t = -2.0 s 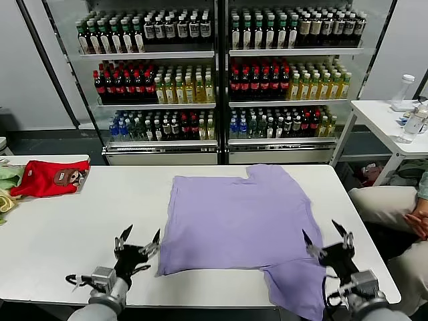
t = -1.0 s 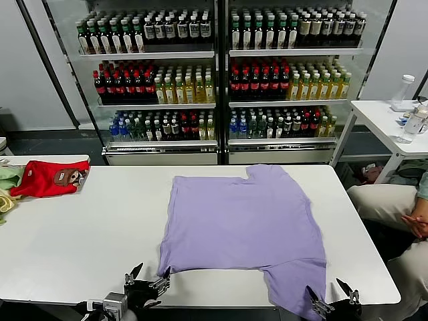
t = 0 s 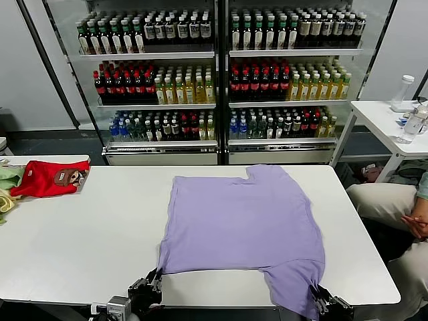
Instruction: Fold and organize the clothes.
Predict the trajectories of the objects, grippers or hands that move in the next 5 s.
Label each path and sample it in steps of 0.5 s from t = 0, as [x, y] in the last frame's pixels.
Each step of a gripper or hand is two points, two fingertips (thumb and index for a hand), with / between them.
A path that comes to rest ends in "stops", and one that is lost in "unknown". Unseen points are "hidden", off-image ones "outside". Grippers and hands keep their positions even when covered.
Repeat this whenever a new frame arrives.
purple T-shirt: [249, 230] [245, 232] [238, 236] [233, 232] [231, 224] [229, 222] [229, 222] [229, 222] [229, 222] [228, 226] [224, 235]
human hand on the left: [419, 218]/[407, 219] [419, 219]/[408, 220] [420, 219]/[409, 221] [420, 219]/[409, 221] [421, 212]/[412, 212] [422, 197]/[417, 195] outside outside outside outside outside
human hand on the right: [411, 217]/[401, 218] [412, 217]/[402, 218] [413, 217]/[403, 219] [413, 217]/[403, 219] [413, 219]/[402, 222] [413, 220]/[400, 228] [409, 217]/[399, 219] stops
robot's left gripper: [156, 268]/[161, 268] [150, 264]/[152, 264] [134, 279]/[135, 279] [130, 262]/[132, 262] [140, 234]/[142, 234] [143, 225]/[146, 225] [131, 227]/[149, 229] [130, 247]/[156, 248] [140, 254]/[152, 254] [145, 258]/[146, 258] [132, 271]/[133, 271]
robot's right gripper: [319, 286]/[316, 287] [322, 274]/[320, 274] [320, 272]/[318, 273] [316, 244]/[314, 245] [309, 233]/[308, 233] [300, 229]/[293, 230] [312, 233]/[290, 236] [319, 247]/[294, 249] [311, 250]/[302, 250] [309, 255]/[308, 255] [310, 271]/[307, 271]

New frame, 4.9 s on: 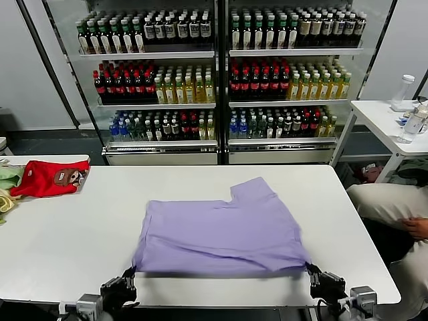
purple T-shirt: [224, 234] [222, 237] [221, 240] [219, 243] [219, 243] [219, 243] [219, 243] [219, 243] [219, 243] [217, 246] [217, 254]
human hand on the left: outside outside outside outside outside outside outside [411, 196]/[406, 201] [402, 191]/[392, 189] [423, 215]/[416, 220] [418, 220]/[409, 225]
human hand on the right: [410, 218]/[402, 221] [410, 218]/[402, 221] [410, 218]/[403, 221] [411, 219]/[403, 221] [411, 219]/[404, 222] [411, 219]/[404, 222] [411, 219]/[404, 221] [411, 219]/[404, 221] [411, 219]/[404, 221] [412, 219]/[404, 221] [419, 225]/[410, 229]
robot's left gripper: [133, 266]/[135, 266] [120, 269]/[129, 269] [116, 237]/[142, 239] [114, 214]/[141, 217] [123, 212]/[147, 214] [127, 207]/[149, 209] [129, 206]/[148, 209] [142, 210]/[148, 210] [143, 205]/[144, 205] [144, 208]/[145, 208] [141, 222]/[142, 222]
robot's right gripper: [310, 269]/[308, 269] [319, 253]/[303, 256] [308, 208]/[282, 211] [279, 183]/[256, 187] [276, 175]/[254, 178] [273, 179]/[252, 181] [269, 181]/[251, 183] [261, 182]/[255, 182] [263, 179]/[261, 179] [277, 195]/[275, 195] [288, 216]/[286, 216]

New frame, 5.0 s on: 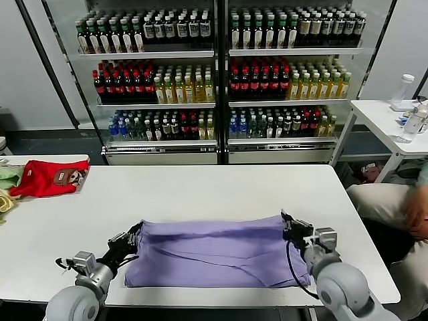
purple T-shirt: [217, 254] [219, 257] [219, 259] [219, 259] [219, 259] [219, 259] [219, 259] [180, 256] [140, 252] [158, 252] [168, 251]
human hand on the left: [418, 220]/[409, 225] [419, 219]/[410, 221] [415, 223]/[405, 225] [413, 222]/[403, 223] [414, 225]/[405, 224] [417, 223]/[410, 225] [411, 213]/[399, 213] [415, 215]/[402, 215] [419, 216]/[405, 217] stops
human hand on the right: [419, 225]/[410, 229] [416, 223]/[407, 225] [418, 226]/[409, 230] [418, 225]/[409, 229] [419, 227]/[411, 232] [420, 227]/[411, 229] [417, 215]/[413, 219] [419, 218]/[413, 220] stops
robot's left gripper: [141, 222]/[142, 222] [140, 233]/[142, 233] [138, 237]/[139, 237] [137, 240]/[138, 240] [126, 241]/[141, 243] [118, 250]/[145, 249] [130, 255]/[144, 253] [136, 253]/[138, 253] [64, 233]/[66, 232] [105, 222]/[107, 221] [170, 222]/[172, 222]
robot's right gripper: [288, 216]/[286, 216] [292, 230]/[291, 230] [295, 234]/[293, 234] [297, 241]/[294, 241] [306, 243]/[288, 245] [312, 241]/[284, 245] [311, 241]/[283, 245] [311, 240]/[283, 245] [309, 239]/[281, 243] [312, 239]/[284, 243] [313, 239]/[284, 243]

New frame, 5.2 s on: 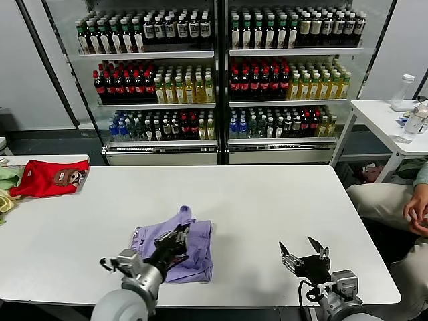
purple T-shirt: [172, 251] [172, 253] [172, 253] [171, 253] [171, 253] [106, 245] [122, 243] [158, 242] [189, 242] [199, 246] [199, 246]
human hand on the left: [420, 218]/[405, 218] [420, 217]/[406, 217] [421, 216]/[406, 216] [421, 216]/[406, 216] [421, 216]/[406, 216] [421, 215]/[406, 215] [422, 216]/[407, 216] [422, 217]/[408, 217] [423, 218]/[411, 219] [425, 221]/[417, 221] [426, 217]/[419, 220]
robot's left gripper: [183, 222]/[186, 222] [172, 213]/[189, 214] [120, 241]/[147, 239] [125, 249]/[144, 247] [136, 249]/[140, 248] [83, 228]/[86, 227] [40, 215]/[43, 214] [154, 230]/[157, 230] [195, 205]/[206, 206] [143, 191]/[172, 194] [114, 202]/[145, 206]
robot's right gripper: [311, 239]/[283, 243] [307, 238]/[279, 243] [306, 238]/[279, 243] [306, 238]/[278, 243] [306, 238]/[279, 242] [305, 236]/[277, 241] [305, 236]/[277, 241] [306, 240]/[279, 245] [308, 240]/[280, 244] [298, 230]/[271, 234] [257, 234]/[233, 238]

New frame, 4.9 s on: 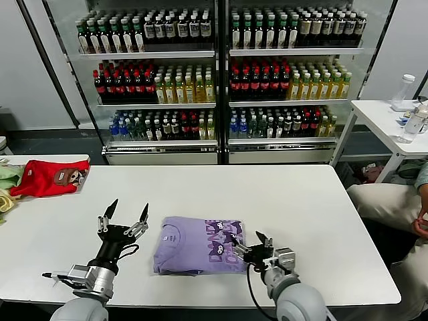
purple T-shirt: [199, 246] [199, 246] [201, 245] [226, 237] [230, 239] stops
human hand on the left: [426, 217]/[419, 220] [426, 217]/[419, 220] [426, 216]/[419, 219] [427, 217]/[423, 221] [427, 215]/[421, 219] [427, 215]/[422, 218] [427, 214]/[425, 218] [427, 214]/[425, 218] [413, 212]/[407, 215] [399, 210]/[389, 212] [390, 209]/[379, 210]
human hand on the right: [421, 221]/[413, 223] [422, 221]/[414, 223] [421, 220]/[413, 223] [425, 221]/[419, 223] [422, 220]/[415, 220] [421, 219]/[413, 221] [423, 218]/[415, 222] [423, 218]/[416, 223] [409, 217]/[400, 222] [395, 216]/[385, 221] [387, 215]/[375, 221]
robot's left gripper: [117, 200]/[148, 204] [104, 206]/[136, 209] [99, 209]/[131, 211] [102, 207]/[134, 210] [107, 207]/[138, 212] [103, 201]/[136, 207] [98, 202]/[131, 207] stops
robot's right gripper: [261, 231]/[236, 235] [247, 242]/[231, 243] [240, 235]/[237, 235] [265, 224]/[262, 224] [291, 207]/[271, 209] [323, 187]/[294, 191] [327, 183]/[297, 188] [326, 182]/[297, 188] [326, 182]/[297, 188] [327, 181]/[297, 187] [327, 178]/[297, 184]

